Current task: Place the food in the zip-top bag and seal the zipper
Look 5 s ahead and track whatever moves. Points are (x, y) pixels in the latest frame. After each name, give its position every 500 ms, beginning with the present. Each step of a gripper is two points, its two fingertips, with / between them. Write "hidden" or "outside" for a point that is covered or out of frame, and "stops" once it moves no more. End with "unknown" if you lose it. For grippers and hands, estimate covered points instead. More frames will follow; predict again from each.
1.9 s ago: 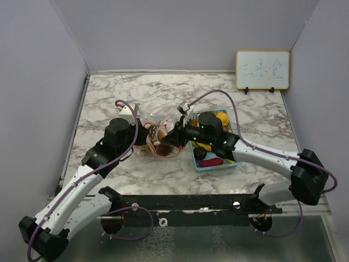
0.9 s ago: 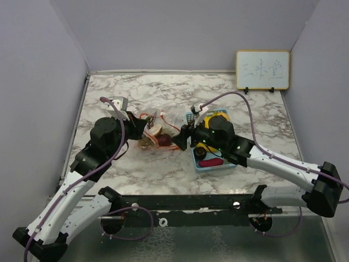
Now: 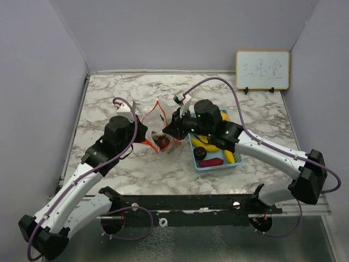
clear zip-top bag with orange zipper: (154, 121) (138, 113) (135, 113) stops
brown and cream mushroom: (158, 136) (160, 134) (162, 138) (164, 139) stops
dark round mangosteen: (200, 153) (200, 153) (200, 153) (200, 153) (200, 153) (200, 153) (200, 153) (200, 152) (198, 146) (177, 132) (160, 126)
round dark red fruit: (163, 141) (163, 143) (165, 145) (166, 146) stops
tan fruit cluster with green leaves: (156, 135) (158, 132) (160, 134) (162, 136) (163, 137) stops
robot's left gripper: (146, 127)/(146, 127) (147, 127)/(147, 127) (149, 135)/(149, 135) (151, 132)/(151, 132) stops
robot's right gripper: (162, 131)/(163, 130) (166, 130)/(167, 129) (172, 145)/(173, 144) (168, 140)/(171, 137) (177, 137)/(194, 127) (198, 158)/(214, 154) (200, 153)/(214, 153) (195, 149)/(210, 150) (199, 149)/(210, 149) (175, 133)/(181, 125) (156, 130)/(165, 122)

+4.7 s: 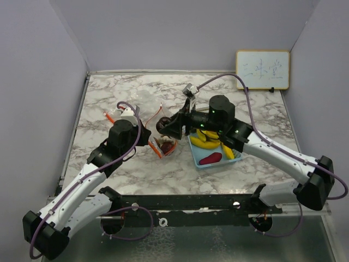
clear zip-top bag with orange zipper: (161, 133) (163, 133) (164, 133) (166, 135) (168, 134) (171, 133) (171, 147) (172, 148) (172, 147) (171, 141) (169, 138)
brown and cream mushroom: (166, 140) (167, 140) (167, 139) (168, 139) (171, 137) (174, 135) (172, 147) (172, 149) (172, 149) (172, 144) (170, 143)
dark round mangosteen: (163, 125) (160, 128) (159, 130) (159, 130) hidden hidden (156, 149) (158, 150) (159, 151) hidden hidden
round dark red fruit: (167, 147) (169, 146) (170, 145) (171, 145) (174, 144) (178, 143) (186, 154) (185, 157) (183, 156) (179, 151) (176, 148)
tan fruit cluster with green leaves: (163, 138) (164, 138) (165, 137) (167, 136) (170, 134) (172, 131) (164, 148) (166, 150) (168, 149) (170, 140) (167, 139)
robot's left gripper: (150, 131)/(150, 131) (151, 131)/(151, 131) (152, 130)/(152, 130) (153, 129)/(153, 129) (153, 130)/(157, 130) (128, 120)/(146, 131) (141, 131)/(152, 148) (152, 132)/(160, 147) (155, 133)/(162, 145) (164, 135)/(171, 140) (164, 134)/(164, 134)
robot's right gripper: (161, 129)/(166, 122) (156, 126)/(169, 116) (158, 114)/(175, 106) (154, 112)/(169, 109) (162, 112)/(163, 112) (162, 113)/(163, 112) (166, 134)/(166, 133) (167, 143)/(166, 142) (162, 123)/(163, 122) (159, 117)/(160, 116) (160, 116)/(164, 113)

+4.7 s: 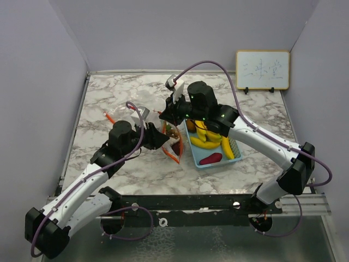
clear zip-top bag with orange zipper: (171, 139) (168, 137) (167, 136) (167, 136) (167, 136) (167, 136) (168, 137) (168, 138) (168, 140) (172, 135) (168, 148)
round yellow-orange fruit: hidden (219, 117) (219, 117) (219, 117) (219, 114) (197, 110) (167, 137) (163, 136) (160, 135) (161, 135) (166, 156)
round dark red fruit: (177, 148) (175, 148) (173, 148) (173, 148) (173, 148) (174, 148) (175, 147) (175, 147) (175, 148) (181, 140) hidden
tan fruit cluster with green leaves: (171, 136) (164, 141) (162, 143) (162, 143) (162, 143) (162, 143) (162, 144) (162, 144) (162, 145) (163, 129) (157, 150)
robot's left gripper: (165, 135)/(169, 136) (158, 130)/(158, 130) (156, 130)/(156, 130) (156, 130)/(156, 130) (156, 130)/(156, 130) (157, 130)/(157, 130) (156, 130)/(156, 130) (156, 131)/(156, 131) (157, 130)/(157, 130) (142, 118)/(160, 128) (144, 127)/(158, 147)
robot's right gripper: (159, 117)/(159, 116) (173, 114)/(192, 104) (206, 105)/(224, 105) (210, 110)/(226, 110) (217, 114)/(224, 114) (190, 109)/(197, 105) (160, 131)/(171, 122) (162, 113)/(178, 105) (158, 113)/(164, 111) (161, 111)/(162, 110) (160, 129)/(161, 127)

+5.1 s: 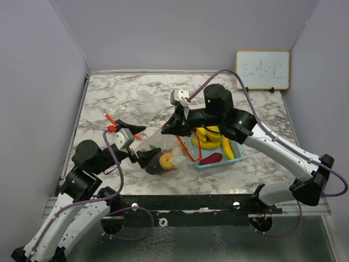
clear zip-top bag with orange zipper: (167, 152) (168, 152) (170, 159) (167, 147) (168, 152) (168, 155) (167, 151) (170, 156) (164, 151) (152, 145) (136, 135)
dark round mangosteen: (154, 166) (157, 162) (158, 174) (157, 158) (159, 165) (160, 169) (157, 162) (165, 170) (159, 165) (148, 159) (135, 150)
round yellow-orange fruit: (167, 161) (170, 158) (171, 164) (169, 153) (170, 157) (171, 159) (169, 155) (174, 161) (167, 156) (155, 148) (141, 137)
tan fruit cluster with green leaves: (155, 157) (156, 154) (154, 165) (153, 155) (152, 159) (153, 162) (151, 157) (157, 163) (151, 160) (141, 155) (128, 148)
robot's left gripper: (147, 127)/(160, 148) (159, 128)/(168, 149) (169, 137)/(169, 139) (170, 138)/(170, 138) (169, 138)/(169, 138) (169, 138)/(169, 138) (168, 138)/(168, 138) (168, 138)/(168, 138) (159, 134)/(159, 134) (135, 124)/(135, 124) (125, 121)/(125, 121)
robot's right gripper: (161, 132)/(161, 130) (162, 140)/(161, 138) (161, 138)/(161, 136) (169, 142)/(168, 127) (166, 140)/(166, 127) (164, 134)/(164, 130) (165, 133)/(164, 132) (164, 134)/(164, 133) (169, 132)/(169, 130) (177, 131)/(177, 130) (178, 130)/(180, 126)

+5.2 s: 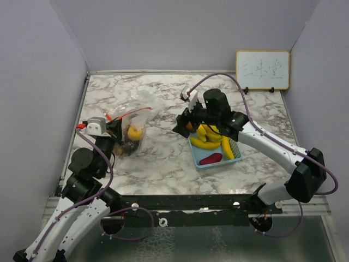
clear zip-top bag with orange zipper: (130, 131) (98, 139) (97, 156) (97, 155) (94, 154) stops
clear zip-top bag with orange zipper: (134, 112) (134, 112) (135, 112) (141, 110) (151, 114) (151, 114) (151, 114) (149, 115) (149, 118) (150, 123) (152, 130)
dark round mangosteen: (130, 147) (105, 151) (101, 165) (101, 165) hidden hidden hidden hidden hidden hidden hidden
round yellow-orange fruit: (135, 132) (101, 137) (99, 151) (100, 151) hidden hidden (98, 148) (98, 148) (98, 148) hidden hidden
tan fruit cluster with green leaves: (122, 146) (97, 147) hidden hidden hidden hidden (88, 159) (88, 159) (88, 159) hidden hidden
robot's left gripper: (119, 116)/(119, 116) (80, 126)/(83, 123) (78, 130)/(97, 118) (83, 127)/(103, 118) (107, 120)/(114, 119) (131, 120)/(137, 118) (140, 115)/(146, 114) (145, 114)/(149, 112) (147, 116)/(147, 116) (148, 117)/(148, 117) (131, 116)/(131, 116)
robot's right gripper: (173, 130)/(183, 115) (151, 114)/(163, 103) (125, 128)/(136, 115) (136, 127)/(139, 124) (152, 123)/(153, 123) (152, 118)/(152, 117) (152, 122)/(153, 122) (148, 130)/(148, 129) (149, 129)/(156, 121) (145, 114)/(147, 112) (176, 115)/(177, 115)

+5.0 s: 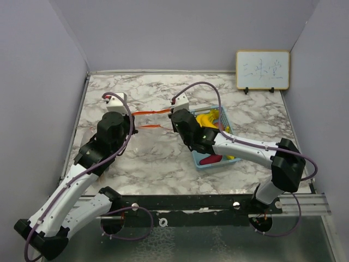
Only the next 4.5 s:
clear zip-top bag with orange zipper: (152, 130) (151, 135) (149, 136) (149, 135) (150, 134) (152, 134) (154, 134) (158, 133) (158, 128) (154, 122)
bunch of yellow bananas: (207, 127) (207, 127) (207, 127) (207, 127) (202, 126) (191, 125) (181, 124) (171, 148) (169, 147) (170, 134)
robot's left gripper: (132, 115)/(132, 115) (128, 121)/(128, 121) (135, 125)/(135, 125) (135, 124)/(135, 124) (135, 124)/(135, 124) (135, 124)/(135, 124) (140, 124)/(140, 124) (143, 125)/(143, 125) (145, 124)/(145, 124) (146, 126)/(146, 126)
robot's right gripper: (176, 115)/(177, 115) (168, 126)/(169, 126) (162, 129)/(178, 120) (201, 122)/(219, 118) (207, 129)/(214, 127) (208, 124)/(212, 123) (193, 131)/(195, 127) (192, 150)/(190, 145) (186, 149)/(185, 145) (181, 134)/(182, 131)

